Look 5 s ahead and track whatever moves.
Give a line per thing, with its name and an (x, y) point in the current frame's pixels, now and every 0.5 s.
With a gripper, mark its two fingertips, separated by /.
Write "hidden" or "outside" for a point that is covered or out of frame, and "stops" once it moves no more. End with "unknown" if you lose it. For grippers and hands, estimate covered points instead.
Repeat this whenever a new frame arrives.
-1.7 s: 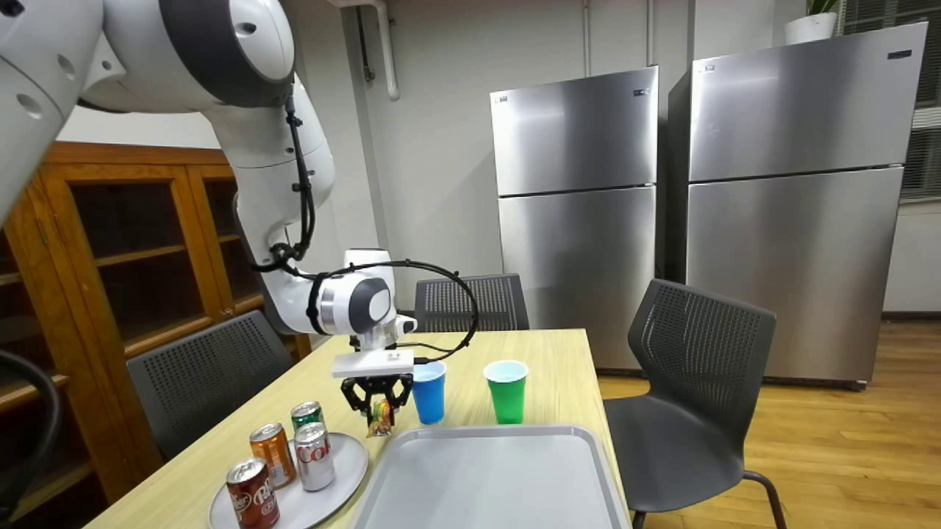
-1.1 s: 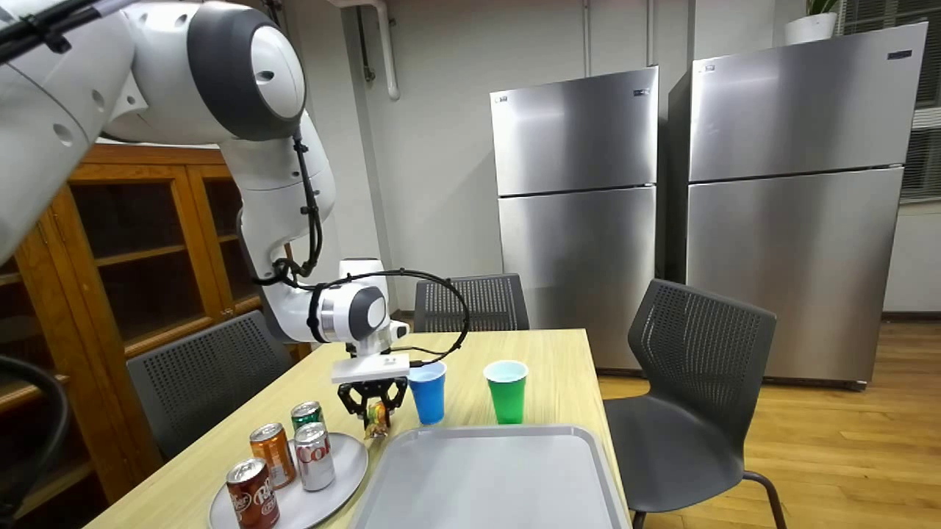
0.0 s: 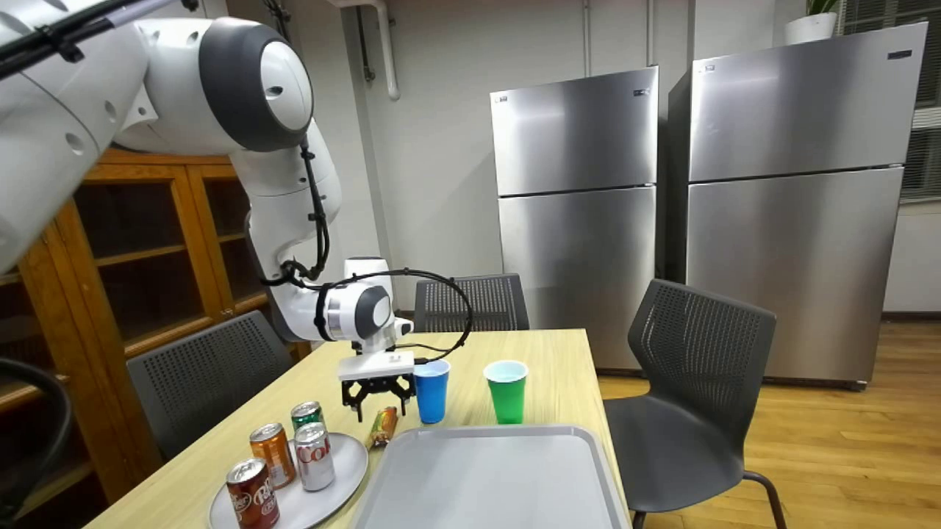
gripper: (402, 413)/(364, 420) (405, 405)/(364, 413) (394, 410)/(352, 417) (389, 404)/(346, 409) (386, 391)/(342, 395) (377, 393)/(330, 399) (370, 400)/(323, 405) (370, 400)/(322, 406) (364, 402)/(316, 408) (351, 404)/(302, 411) (344, 414)/(294, 422)

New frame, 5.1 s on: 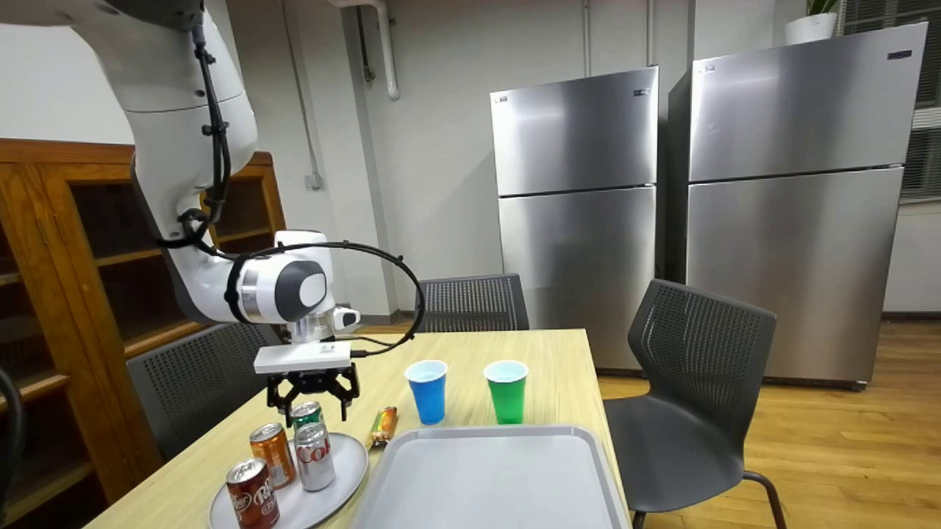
silver Diet Coke can: (313, 457) (313, 457) (313, 457) (313, 457) (313, 457) (316, 456) (318, 456) (334, 441) (349, 426) (375, 419) (411, 416)
gripper: (343, 417)/(293, 424) (341, 428)/(290, 436) (340, 436)/(289, 445) (341, 442)/(291, 450) (344, 440)/(294, 448) (337, 441)/(300, 447) (335, 442)/(302, 447) (339, 432)/(306, 437) (361, 413)/(330, 417) (390, 406)/(360, 409) (426, 406)/(396, 406)

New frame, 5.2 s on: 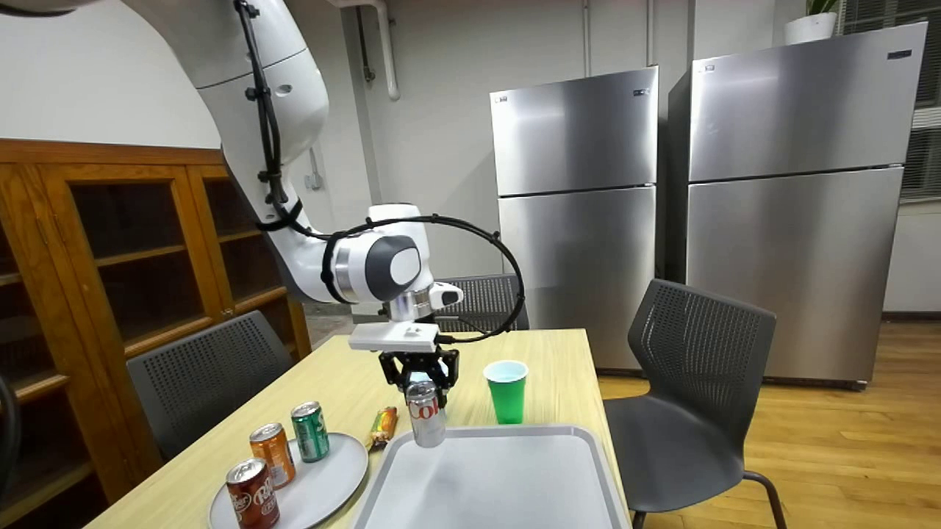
silver Diet Coke can: (426, 414) (464, 418) (495, 426) (509, 435) (514, 440) stops
gripper: (443, 404)/(412, 404) (481, 408)/(452, 404) (515, 419)/(486, 413) (528, 428)/(498, 421) (533, 434)/(503, 428) (538, 432)/(500, 424) (542, 412)/(498, 405) (534, 382)/(490, 378) (507, 366)/(463, 366) (469, 365)/(425, 367) (433, 366)/(388, 369)

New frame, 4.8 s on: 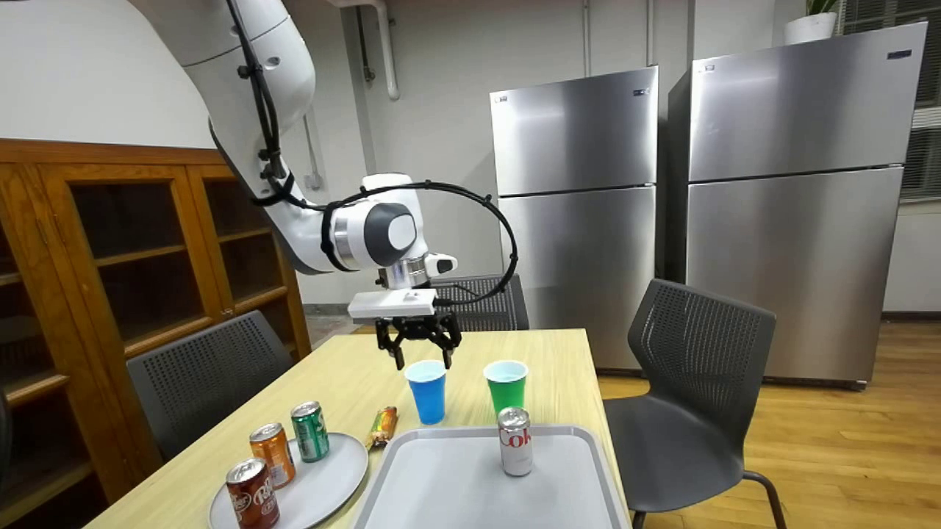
gripper: (448, 366)/(404, 369) (407, 367)/(362, 370) (369, 368)/(323, 372) (353, 368)/(307, 373) (351, 370)/(305, 375) (331, 372)/(287, 375) (324, 376)/(284, 379) (327, 390)/(290, 392) (329, 399)/(293, 399) (330, 407)/(294, 407) (328, 415)/(292, 414)

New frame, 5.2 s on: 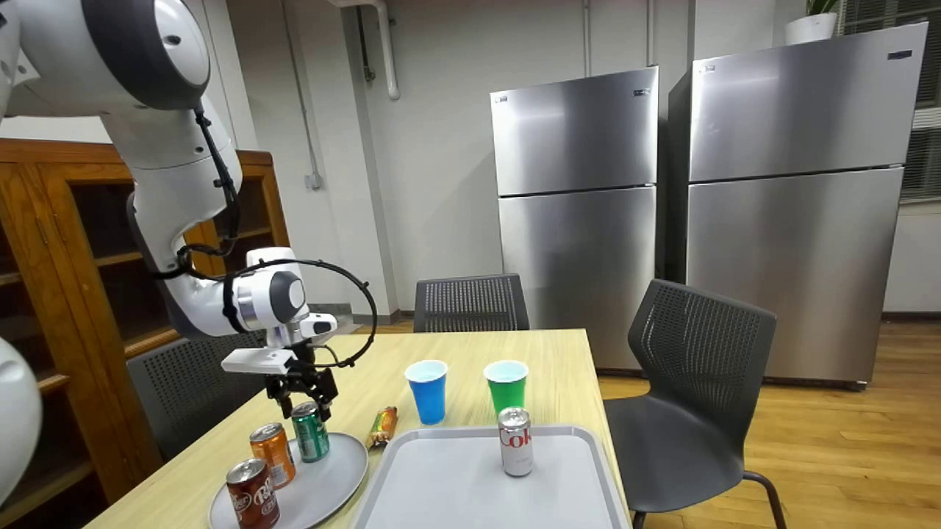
green Sprite can: (310, 432) (310, 432) (309, 431) (315, 425) (339, 396) (370, 391) (396, 402) (421, 423) (446, 442) (467, 464) (474, 477)
gripper: (327, 417)/(291, 416) (326, 419)/(290, 418) (322, 422)/(298, 422) (327, 416)/(303, 415) (350, 387)/(329, 386) (380, 383)/(360, 379) (404, 396)/(386, 391) (428, 416)/(410, 408) (454, 439)/(437, 426) (473, 463)/(458, 445) (482, 478)/(468, 455)

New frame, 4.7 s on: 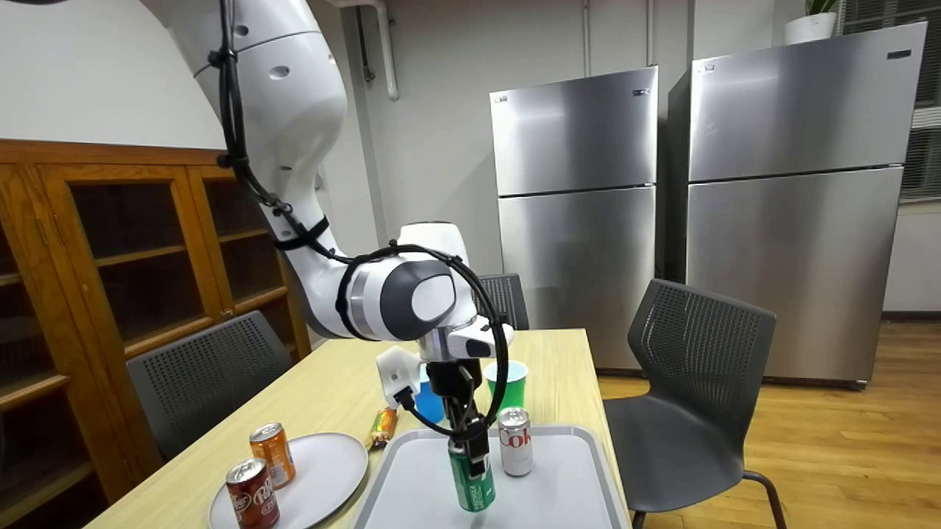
gripper: (479, 472)/(463, 451) (483, 482)/(468, 458) (484, 481)/(464, 449) (493, 460)/(468, 427) (482, 418)/(452, 397) (432, 384)/(398, 373) (370, 368)/(332, 363) (324, 371)/(283, 367) (304, 380)/(263, 376) (295, 395)/(253, 391) (287, 415)/(244, 413)

